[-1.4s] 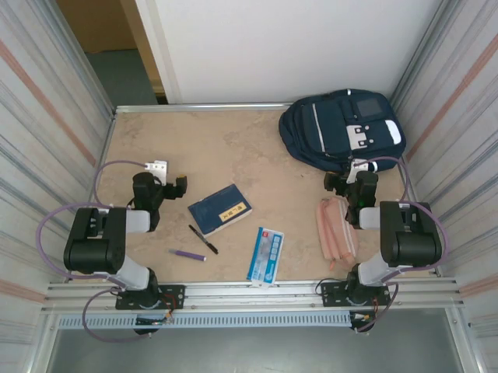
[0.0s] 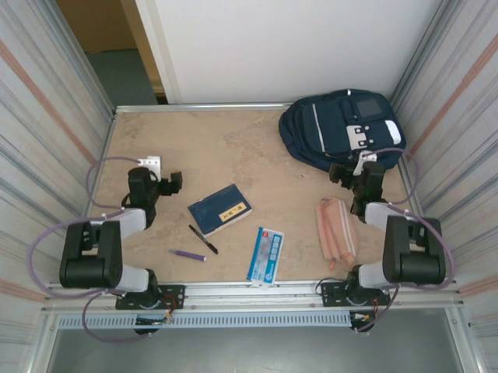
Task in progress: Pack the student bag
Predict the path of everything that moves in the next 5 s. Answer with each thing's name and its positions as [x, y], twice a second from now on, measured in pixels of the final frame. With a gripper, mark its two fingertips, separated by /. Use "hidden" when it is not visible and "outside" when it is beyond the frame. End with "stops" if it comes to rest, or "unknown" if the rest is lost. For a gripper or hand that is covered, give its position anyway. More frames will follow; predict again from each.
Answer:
navy backpack: [342, 131] [342, 131] [342, 131] [335, 132] [297, 139] [279, 143] [275, 147] [275, 147] [279, 147] [281, 143] [280, 142]
left gripper: [181, 176]/[181, 183] [191, 181]/[191, 189] [201, 187]/[201, 195] [211, 191]/[211, 199] [220, 187]/[220, 194] [230, 176]/[230, 183] [235, 168]/[233, 175] [236, 167]/[234, 174] [234, 168]/[233, 171] [235, 158]/[235, 161] [237, 141]/[236, 145]
right gripper: [331, 169]/[331, 177] [318, 157]/[320, 165] [306, 144]/[309, 152] [293, 137]/[297, 145] [274, 154]/[279, 160] [268, 155]/[272, 160] [263, 155]/[267, 159] [265, 154]/[268, 159] [258, 158]/[263, 164] [292, 179]/[294, 185] [296, 190]/[298, 195]

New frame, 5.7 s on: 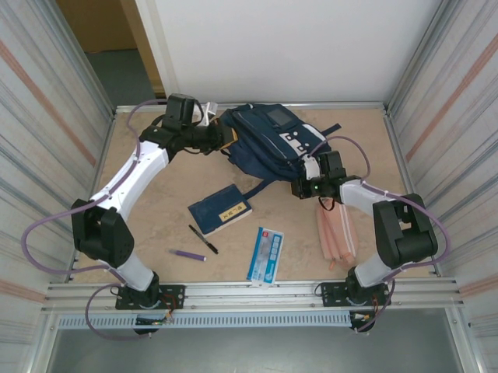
navy backpack: [275, 142] [284, 144] [292, 145] [294, 150] [289, 153] stops
left gripper: [236, 134]/[235, 138] [245, 138]/[244, 142] [254, 142]/[253, 146] [248, 158]/[247, 161] [247, 175]/[245, 179] [264, 195]/[262, 200] [278, 204]/[275, 209] [280, 203]/[277, 208] [282, 202]/[280, 207] [282, 200]/[280, 205] [281, 199]/[279, 202]
right gripper: [293, 185]/[294, 190] [291, 185]/[292, 189] [289, 184]/[291, 188] [275, 190]/[276, 194] [270, 194]/[272, 198] [282, 191]/[284, 196] [298, 189]/[299, 194] [297, 188]/[298, 194] [296, 188]/[297, 194] [296, 190]/[302, 199] [296, 192]/[307, 207]

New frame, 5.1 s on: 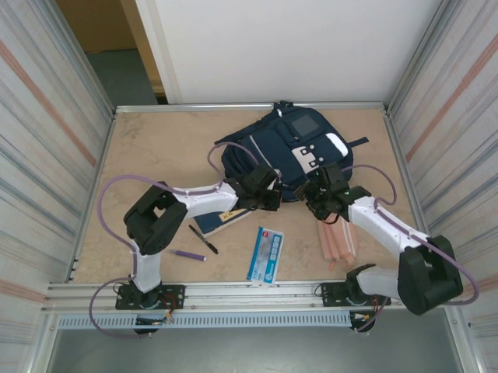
navy backpack: [289, 152] [289, 151] [290, 151] [289, 151] [300, 149] [305, 153] [308, 155] [305, 154] [299, 152] stops
left gripper: [281, 198]/[279, 201] [282, 196]/[280, 199] [285, 195]/[283, 198] [275, 195]/[273, 198] [261, 184]/[260, 187] [275, 190]/[274, 193] [276, 189]/[274, 192] [257, 178]/[256, 181] [255, 178]/[254, 181] [272, 186]/[271, 189] [286, 191]/[285, 194]
right gripper: [296, 192]/[308, 208] [286, 191]/[301, 212] [289, 181]/[303, 201] [286, 183]/[292, 194] [313, 173]/[317, 178] [299, 180]/[307, 195] [292, 179]/[302, 197] [297, 167]/[303, 176] [308, 162]/[312, 166] [313, 164]/[318, 171] [310, 172]/[321, 189]

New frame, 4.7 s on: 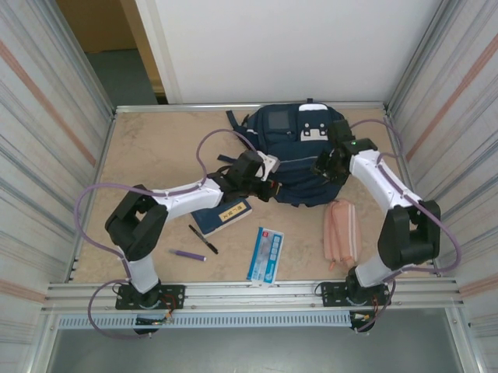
navy backpack: [296, 152] [301, 153] [303, 154] [303, 153] [303, 152] [300, 154] [293, 156] [289, 159] [289, 158] [286, 155] [281, 151]
left gripper: [280, 187]/[279, 190] [290, 193]/[289, 196] [294, 195]/[293, 198] [289, 192]/[287, 195] [270, 176]/[269, 180] [251, 161]/[250, 165] [235, 163]/[234, 170] [248, 172]/[247, 179] [256, 168]/[255, 175] [248, 171]/[247, 178] [239, 185]/[238, 192]
right gripper: [313, 167]/[320, 176] [308, 175]/[322, 197] [297, 180]/[312, 202] [302, 183]/[307, 196] [302, 178]/[307, 188] [293, 181]/[299, 188] [276, 189]/[283, 196] [284, 179]/[290, 186] [315, 168]/[319, 175] [315, 170]/[321, 177] [315, 158]/[319, 163]

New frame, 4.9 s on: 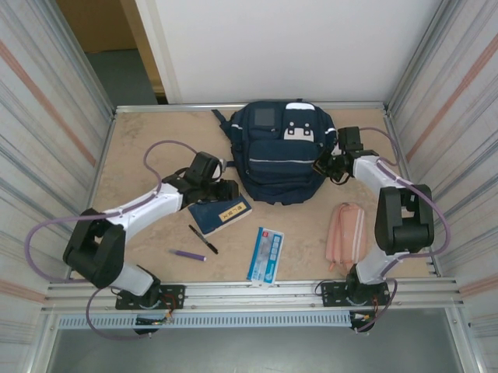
left gripper: [237, 186]/[237, 194] [247, 180]/[245, 187] [258, 161]/[257, 167] [257, 152]/[256, 157] [255, 142]/[255, 146] [254, 133]/[254, 136] [253, 135]/[253, 138] [255, 158]/[254, 163] [228, 175]/[226, 182] [217, 182]/[214, 190] [210, 191]/[207, 199]
right gripper: [314, 165]/[317, 169] [321, 131]/[326, 138] [313, 158]/[317, 163] [313, 152]/[316, 157] [312, 145]/[316, 150] [312, 139]/[316, 144] [312, 138]/[316, 143] [307, 158]/[312, 163] [270, 177]/[277, 185] [238, 205]/[249, 219] [226, 202]/[237, 215]

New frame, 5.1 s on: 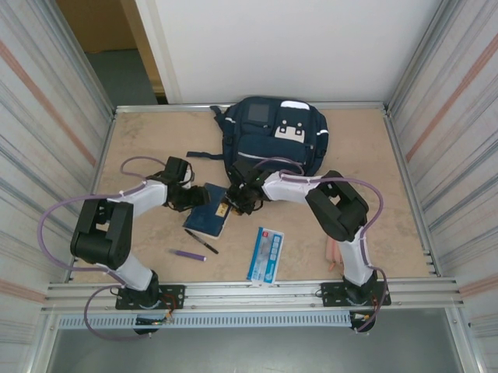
dark blue book with yellow label: [210, 211] [209, 207] [209, 207] [210, 206] [206, 189] [201, 171] [204, 176] [206, 183] [207, 187] [209, 191] [227, 175]
left gripper: [209, 193]/[205, 200] [203, 197]/[196, 208] [201, 194]/[189, 208] [203, 196]/[195, 205] [201, 179]/[194, 187] [198, 163]/[194, 168] [200, 169]/[196, 175] [203, 178]/[198, 183] [204, 181]/[200, 186] [205, 184]/[201, 190] [212, 163]/[202, 182]
right gripper: [224, 200]/[235, 212] [217, 193]/[223, 200] [219, 194]/[223, 200] [221, 192]/[224, 199] [218, 195]/[223, 203] [216, 198]/[221, 207] [221, 197]/[220, 218] [224, 197]/[219, 228] [222, 198]/[218, 231] [221, 200]/[219, 211] [243, 190]/[240, 198]

